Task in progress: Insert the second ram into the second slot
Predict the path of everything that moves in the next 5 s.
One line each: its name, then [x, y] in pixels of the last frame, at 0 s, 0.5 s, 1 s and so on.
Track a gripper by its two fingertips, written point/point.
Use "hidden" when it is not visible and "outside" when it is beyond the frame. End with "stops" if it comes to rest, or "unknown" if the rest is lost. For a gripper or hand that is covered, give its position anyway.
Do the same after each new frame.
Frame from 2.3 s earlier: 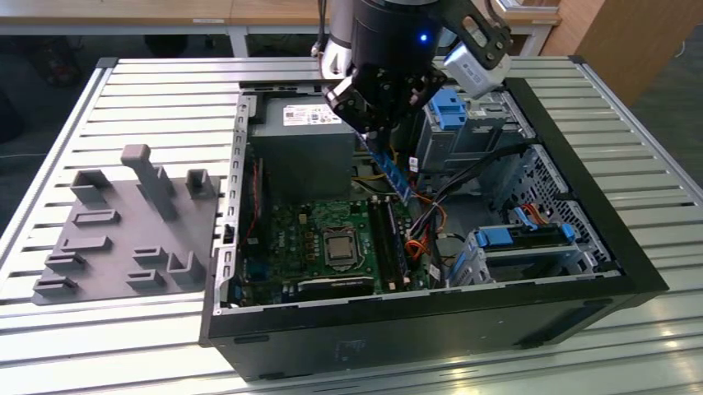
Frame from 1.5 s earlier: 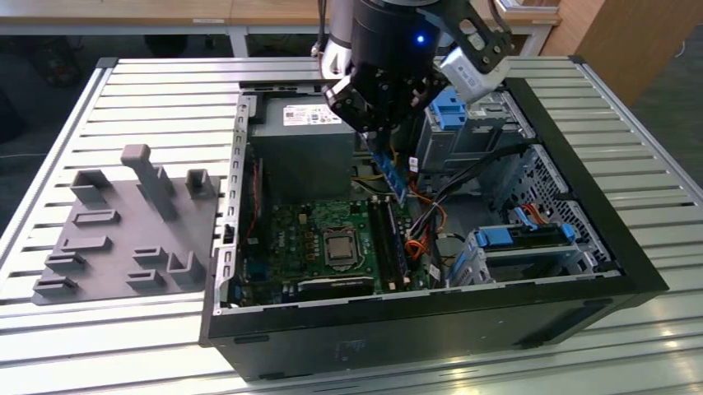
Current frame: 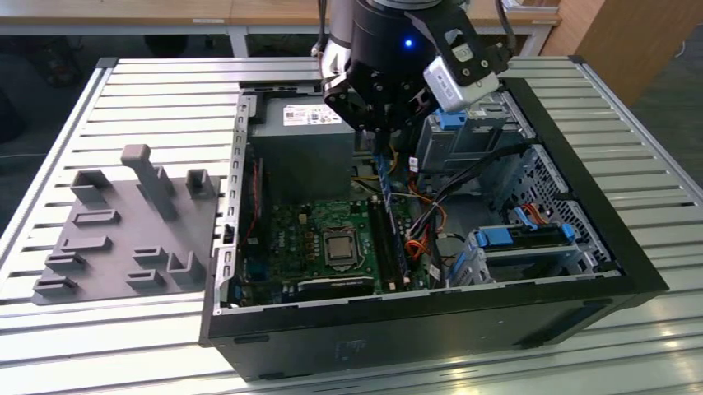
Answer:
blue RAM stick: [381, 162] [381, 164] [380, 166] [380, 168] [380, 170] [380, 172] [380, 174] [379, 177] stops
gripper: [382, 150]/[380, 150] [382, 153]/[380, 153] [382, 155]/[380, 155] [382, 157]/[380, 157] [381, 159]/[379, 159] [380, 161]/[379, 161] [380, 163]/[378, 163] [380, 164]/[378, 165] stops

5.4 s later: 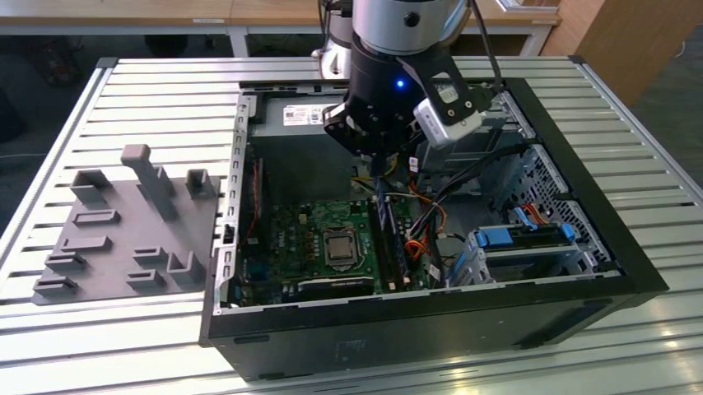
blue RAM stick: [379, 183] [379, 185] [378, 187] [378, 189] [378, 191] [377, 193] [377, 195] stops
gripper: [379, 171]/[377, 171] [379, 173]/[377, 173] [378, 174]/[377, 175] [378, 176]/[376, 176] [378, 179]/[376, 179] [377, 181]/[376, 181] [377, 182]/[376, 182] stops

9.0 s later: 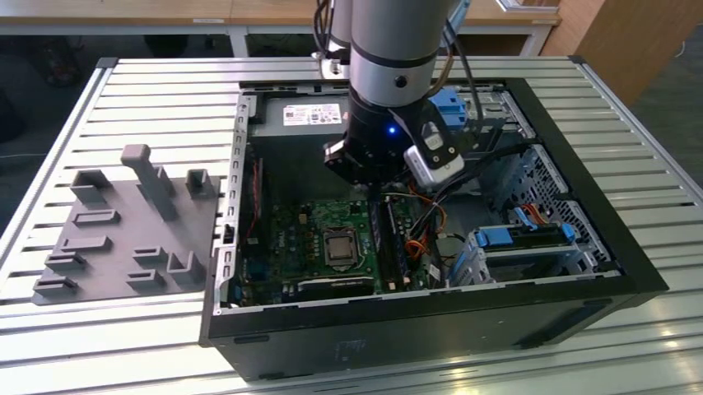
blue RAM stick: [375, 208] [374, 210] [374, 211] [374, 212] [373, 214] [374, 215] [374, 216] [374, 217] [375, 218] stops
gripper: [375, 197]/[373, 197] [375, 198]/[373, 199] [375, 200]/[373, 201] [374, 202]/[373, 202] [374, 202]/[373, 202] [374, 203]/[373, 203] [374, 204]/[373, 204] [374, 205]/[373, 205] [374, 208]/[372, 208] [374, 211]/[372, 211] [377, 213]/[375, 213]

